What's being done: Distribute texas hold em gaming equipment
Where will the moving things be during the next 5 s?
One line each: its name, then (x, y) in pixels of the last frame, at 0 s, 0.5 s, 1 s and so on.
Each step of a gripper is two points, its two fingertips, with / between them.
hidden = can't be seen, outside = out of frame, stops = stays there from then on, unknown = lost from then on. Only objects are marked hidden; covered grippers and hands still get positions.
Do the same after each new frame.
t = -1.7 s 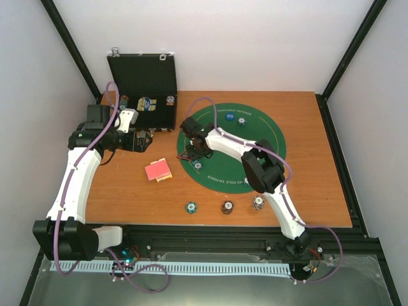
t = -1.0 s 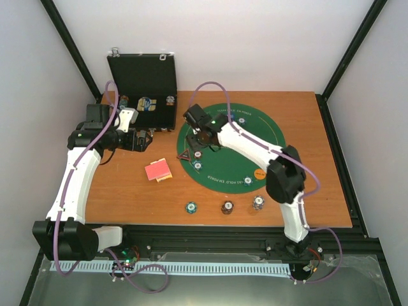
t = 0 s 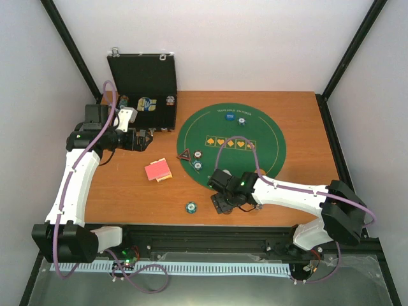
robot's right gripper: (217, 204)/(235, 196) (217, 208)/(233, 201) (219, 209)/(235, 202) (221, 209)/(233, 204) (222, 209)/(231, 205) (222, 207)/(231, 203) (215, 174)/(224, 171) (229, 132)/(238, 131) (223, 131)/(231, 130) (224, 129)/(232, 128) (222, 128)/(234, 126)

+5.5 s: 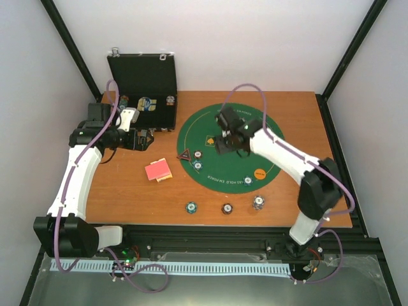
black and red poker chip stack: (227, 208) hidden hidden hidden hidden hidden hidden hidden hidden (237, 185) (237, 185)
robot's right gripper: (218, 146)/(234, 142) (218, 205)/(235, 198) (216, 210)/(232, 204) (218, 211)/(231, 206) (221, 209)/(230, 205) (226, 202)/(234, 199) (234, 185)/(243, 183) (233, 185)/(241, 183) (231, 185)/(242, 182) (233, 179)/(248, 176) (244, 190)/(265, 189)

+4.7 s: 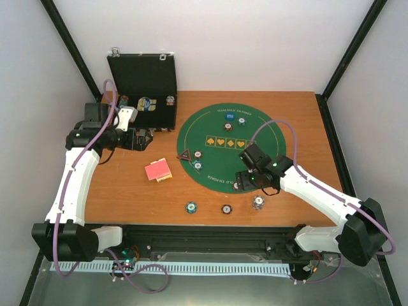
white and purple poker chip stack: (259, 201) (259, 201) hidden hidden hidden hidden hidden (210, 162) stops
robot's right gripper: (240, 183)/(260, 180) (248, 196)/(268, 197) (251, 199)/(267, 201) (252, 199)/(264, 200) (253, 199)/(263, 199) (252, 190)/(261, 191) (221, 165)/(231, 164) (204, 164)/(213, 162) (201, 161)/(209, 159) (203, 160)/(214, 157) (221, 162)/(238, 159)

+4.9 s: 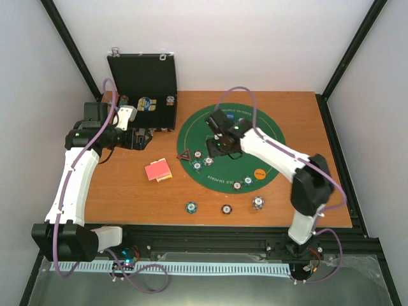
white and purple poker chip stack: (258, 202) (258, 202) (258, 202) (258, 202) hidden hidden hidden (255, 130) (255, 126) stops
robot's right gripper: (210, 151)/(225, 148) (242, 186)/(262, 185) (249, 196)/(268, 197) (251, 199)/(266, 201) (253, 200)/(263, 201) (254, 198)/(264, 199) (249, 165)/(259, 166) (250, 130)/(259, 132) (252, 123)/(260, 125) (250, 122)/(257, 124) (250, 122)/(262, 125)

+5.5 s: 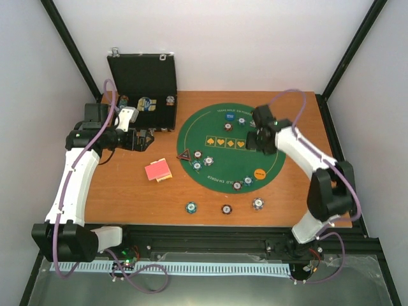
white and purple poker chip stack: (258, 203) (258, 203) (258, 203) (258, 203) (258, 203) hidden (271, 169) (273, 166) (272, 166) (272, 166) hidden
robot's left gripper: (132, 135)/(153, 139) (133, 137)/(153, 141) (132, 137)/(153, 141) (132, 137)/(153, 141) (132, 137)/(153, 141) (132, 137)/(153, 141) (131, 137)/(152, 142) (133, 141)/(153, 148) (134, 149)/(152, 159) (138, 162)/(152, 175) (144, 166)/(154, 184)
robot's right gripper: (250, 145)/(266, 148) (251, 189)/(268, 193) (252, 201)/(266, 205) (252, 201)/(263, 203) (253, 201)/(262, 203) (255, 180)/(265, 183) (270, 167)/(279, 170) (269, 164)/(278, 167) (265, 159)/(282, 165) (236, 151)/(257, 154) (222, 161)/(245, 163)

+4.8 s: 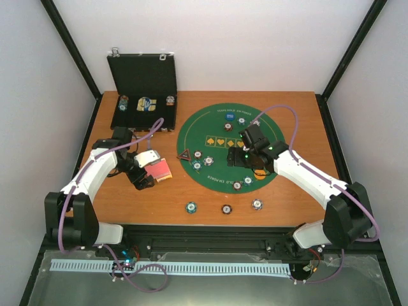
robot's left gripper: (143, 168)/(153, 185) (144, 163)/(153, 182) (147, 163)/(154, 183) (148, 163)/(154, 182) (149, 162)/(155, 181) (149, 163)/(155, 182) (150, 166)/(155, 182) (151, 167)/(155, 181) (150, 164)/(154, 178) (151, 162)/(155, 177) (159, 167)/(162, 183)
robot's right gripper: (228, 159)/(248, 161) (220, 164)/(242, 166) (215, 170)/(237, 171) (215, 173)/(237, 174) (217, 174)/(239, 175) (218, 174)/(240, 175) (218, 175)/(241, 176) (218, 175)/(240, 176) (212, 175)/(234, 176) (199, 173)/(213, 175) (181, 173)/(192, 175)

